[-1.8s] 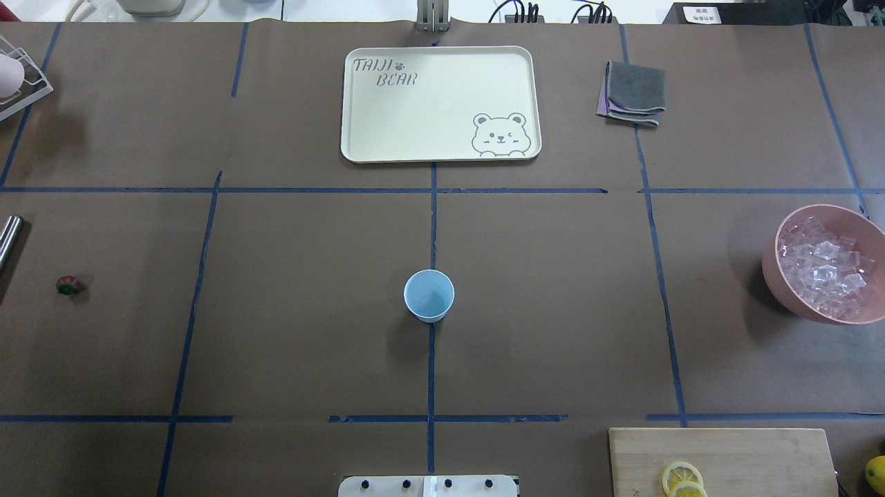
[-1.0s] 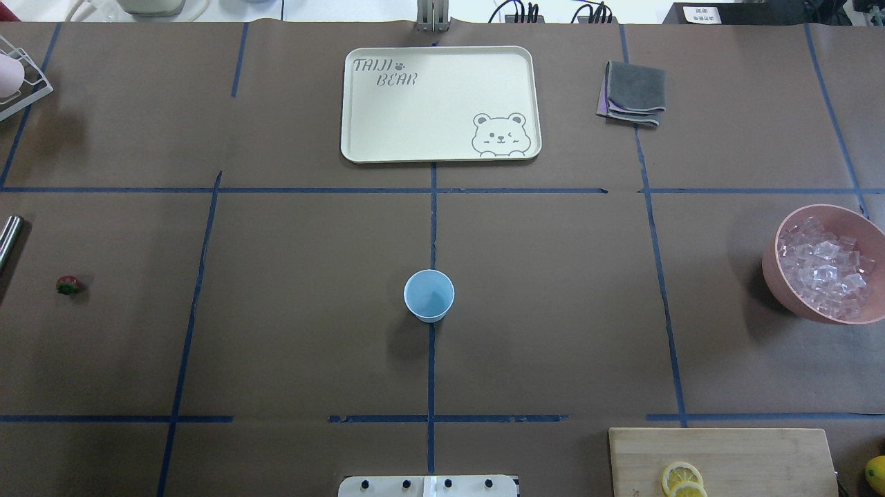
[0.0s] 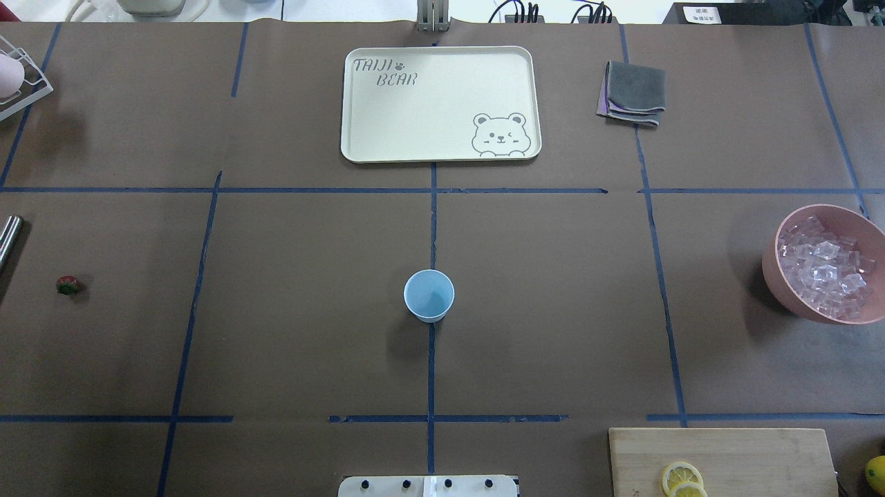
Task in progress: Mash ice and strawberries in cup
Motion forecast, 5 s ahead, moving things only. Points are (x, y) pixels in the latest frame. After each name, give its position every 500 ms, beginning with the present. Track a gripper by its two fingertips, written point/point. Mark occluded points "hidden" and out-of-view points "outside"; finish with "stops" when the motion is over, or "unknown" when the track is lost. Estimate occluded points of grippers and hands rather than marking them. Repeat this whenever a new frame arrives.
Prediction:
robot's right gripper: outside outside outside outside (870, 280)/outside (856, 295)/outside (851, 301)/(882, 289) (845, 298)/(875, 286) (838, 292)/(867, 280) (840, 292)/(865, 282) (847, 289)/(858, 284)

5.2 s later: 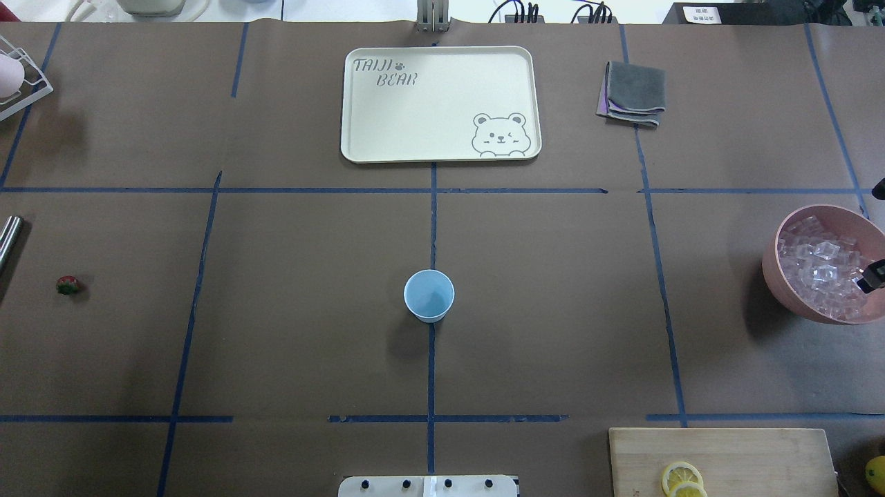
clear ice cube: (861, 287) hidden hidden (760, 178) (596, 211) (482, 262) (437, 283) (430, 291) (429, 296) stops
robot's right gripper: (860, 288)/(870, 284) outside outside (755, 163)/(769, 160) (582, 212)/(597, 211) (474, 259)/(488, 259) (436, 281)/(450, 281) (426, 294)/(440, 294) (420, 294)/(435, 294) (403, 290)/(455, 288) (400, 286)/(459, 285)

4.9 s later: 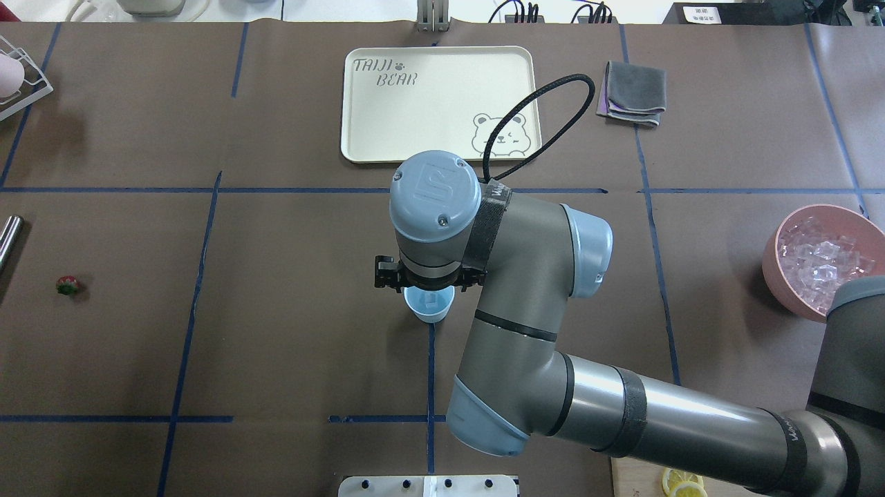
robot's right gripper: (400, 287)/(458, 286) (416, 263)/(477, 263) (525, 229)/(588, 230) (648, 217)/(713, 214) (749, 227)/(810, 231) (779, 234)/(838, 242) (789, 245)/(848, 254) (800, 257)/(856, 263) (804, 261)/(852, 266) (800, 266)/(844, 271) (796, 272)/(839, 276)

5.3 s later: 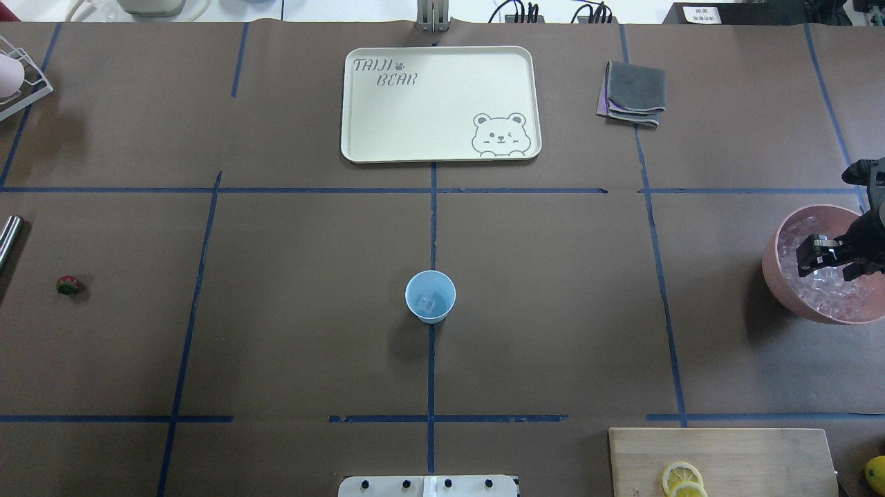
clear ice cube: (824, 273) (824, 274) (825, 272) (794, 224) (674, 202) (554, 224) (467, 256) (425, 279) (426, 283) (428, 287) (432, 294)
robot's right gripper: (797, 273)/(839, 276) (802, 275)/(837, 278) (809, 265)/(823, 266) (784, 219)/(799, 220) (658, 201)/(673, 201) (531, 230)/(546, 230) (435, 268)/(450, 269) (417, 280)/(431, 281) (418, 284)/(433, 285) (412, 284)/(445, 286) (408, 283)/(446, 285)

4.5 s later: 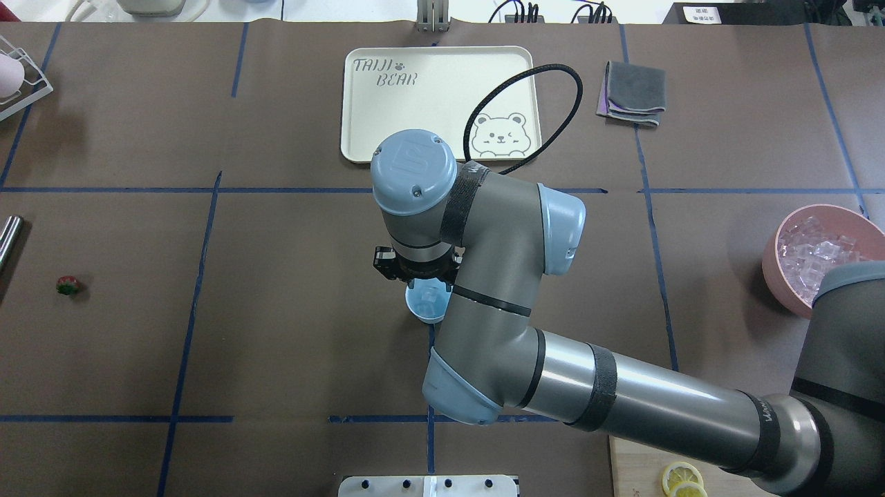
robot's right gripper: (412, 284)/(445, 286) (408, 283)/(446, 286) (416, 251)/(477, 257) (534, 225)/(599, 226) (657, 204)/(722, 205) (764, 205)/(826, 209) (794, 217)/(852, 220) (798, 229)/(853, 233) (808, 239)/(853, 242) (808, 242)/(849, 245) (805, 247)/(844, 249)

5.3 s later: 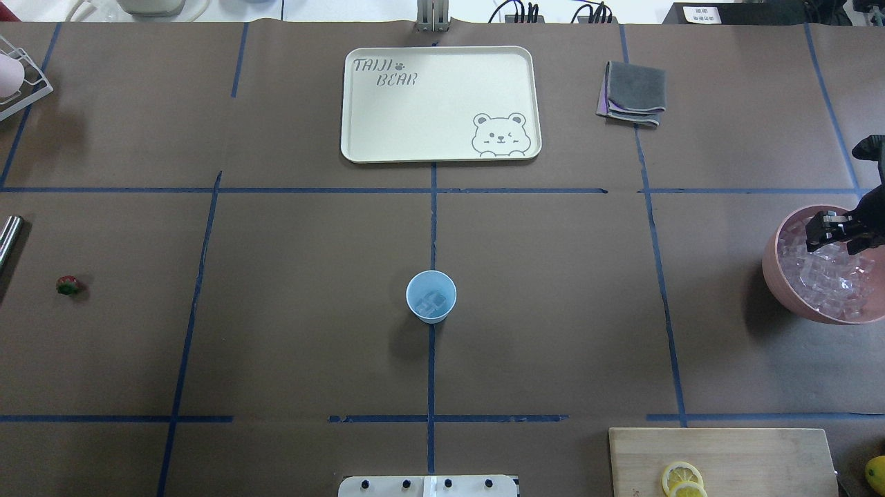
clear ice cube: (827, 250) (827, 250) (827, 252) (799, 234) (770, 217) (742, 199) (586, 241) (486, 274) (434, 292) stops
robot's right gripper: (805, 248)/(843, 251) (805, 251)/(841, 253) (805, 253)/(839, 255) (812, 252)/(831, 253) (822, 234)/(842, 235) (726, 201)/(747, 201) (570, 239)/(590, 239) (461, 284)/(481, 284) (423, 290)/(442, 290) stops

